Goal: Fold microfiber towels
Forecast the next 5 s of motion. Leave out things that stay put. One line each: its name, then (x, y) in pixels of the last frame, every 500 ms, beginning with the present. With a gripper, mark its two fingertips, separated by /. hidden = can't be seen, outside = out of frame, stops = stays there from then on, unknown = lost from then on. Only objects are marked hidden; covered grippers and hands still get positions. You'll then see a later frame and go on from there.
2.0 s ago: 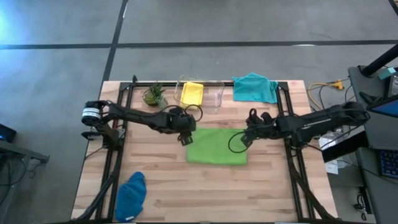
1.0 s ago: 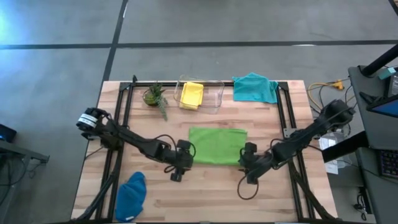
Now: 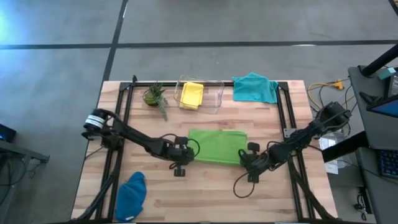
green microfiber towel: (217, 147) (216, 161) (216, 158) (216, 155) stops
robot's left gripper: (189, 159)/(189, 159) (187, 171)/(187, 172) (191, 159)/(191, 159) (191, 151)/(191, 151) (190, 146)/(191, 149) (186, 142)/(190, 150) (194, 149)/(197, 156) (188, 156)/(190, 157) (185, 158)/(189, 159) (197, 156)/(200, 154) (191, 158)/(193, 154)
robot's right gripper: (243, 165)/(243, 165) (243, 178)/(243, 178) (248, 168)/(248, 168) (244, 154)/(244, 154) (245, 151)/(245, 150) (243, 150)/(245, 145) (229, 159)/(230, 155) (220, 162)/(222, 158) (218, 159)/(219, 155) (216, 154)/(216, 154) (238, 153)/(238, 153)

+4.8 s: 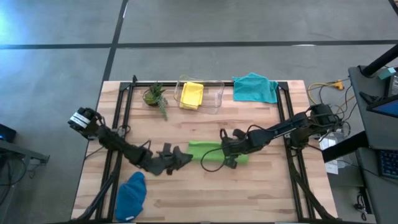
green microfiber towel: (217, 152) (216, 157) stops
robot's left gripper: (191, 159)/(193, 156) (193, 158)/(195, 156) (191, 165)/(192, 163) (186, 157)/(188, 155) (188, 152)/(190, 151) (187, 153)/(192, 149) (192, 153)/(198, 147) (191, 153)/(197, 146) (191, 149)/(193, 148) (194, 148)/(194, 148) (203, 137)/(203, 137)
robot's right gripper: (227, 151)/(227, 151) (233, 166)/(233, 166) (228, 167)/(228, 167) (227, 167)/(227, 167) (225, 166)/(225, 166) (225, 166)/(225, 166) (222, 167)/(222, 167) (217, 160)/(217, 160) stops

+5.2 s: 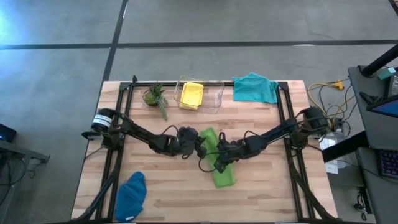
green microfiber towel: (217, 157) (217, 157) (218, 158) (219, 161) (221, 168) stops
robot's left gripper: (205, 137)/(205, 137) (207, 138)/(207, 138) (207, 141)/(207, 141) (211, 148)/(211, 148) (213, 158)/(213, 158) (217, 156)/(217, 156) (217, 155)/(217, 155) stops
robot's right gripper: (217, 160)/(217, 160) (223, 150)/(223, 150) (218, 150)/(218, 150) (232, 156)/(232, 156) (239, 170)/(239, 170) (237, 169)/(237, 169) (226, 170)/(228, 164) (226, 172)/(232, 158) (219, 166)/(227, 153) (219, 162)/(226, 150) (222, 161)/(226, 153)

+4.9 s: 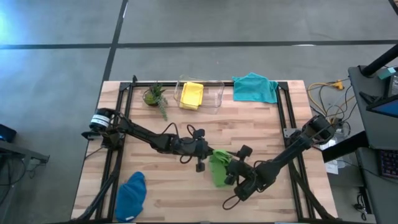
green microfiber towel: (221, 167) (222, 164) (222, 161) (223, 156) (222, 159) (223, 161) (222, 162) stops
robot's left gripper: (217, 152)/(217, 152) (216, 152)/(216, 152) (216, 150)/(216, 150) (216, 135)/(216, 135) (216, 151)/(216, 151) (216, 162)/(216, 162) (215, 163)/(215, 163) (213, 161)/(213, 164) (214, 157)/(214, 163) (209, 162)/(209, 168) (213, 160)/(213, 165)
robot's right gripper: (222, 160)/(226, 151) (226, 159)/(228, 156) (228, 153)/(228, 153) (231, 137)/(231, 137) (231, 153)/(231, 153) (232, 165)/(232, 165) (230, 170)/(231, 170) (232, 176)/(232, 173) (227, 169)/(229, 165) (226, 160)/(228, 158) (233, 163)/(236, 162)

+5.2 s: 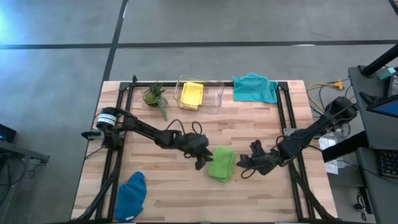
green microfiber towel: (221, 164) (221, 164) (221, 164) (222, 164) (222, 165) (222, 164) (221, 159) (210, 131) (197, 96) (188, 91) (188, 91)
robot's left gripper: (212, 155)/(213, 159) (206, 157)/(208, 161) (208, 159)/(210, 162) (212, 159)/(214, 162) (212, 159)/(214, 162) (209, 158)/(211, 161) (195, 143)/(195, 143) (181, 134)/(181, 134) (172, 133)/(172, 133) (174, 132)/(174, 132) (175, 130)/(175, 130)
robot's right gripper: (237, 164)/(241, 165) (229, 161)/(238, 164) (225, 160)/(235, 163) (224, 158)/(233, 161) (223, 161)/(230, 161) (227, 164)/(227, 164) (225, 157)/(225, 157) (213, 130)/(213, 130) (201, 96)/(201, 96) (190, 88)/(190, 88) (192, 90)/(192, 90)

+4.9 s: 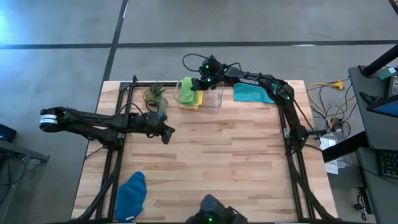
robot's left gripper: (175, 130)/(175, 131) (175, 130)/(175, 130) (175, 130)/(175, 130) (176, 130)/(176, 130) (176, 129)/(176, 129) (180, 130)/(180, 130) (181, 132)/(181, 132) (149, 158)/(149, 158) (126, 172)/(125, 172) (136, 172)/(133, 178) (138, 170)/(136, 176)
robot's right gripper: (192, 89)/(192, 89) (191, 91)/(191, 91) (190, 95)/(193, 96) (193, 95)/(198, 95) (193, 86)/(200, 84) (192, 90)/(194, 89) (197, 85)/(198, 84) (207, 94)/(208, 94) (222, 126)/(223, 126) (243, 143)/(243, 142) (252, 139)/(253, 139)

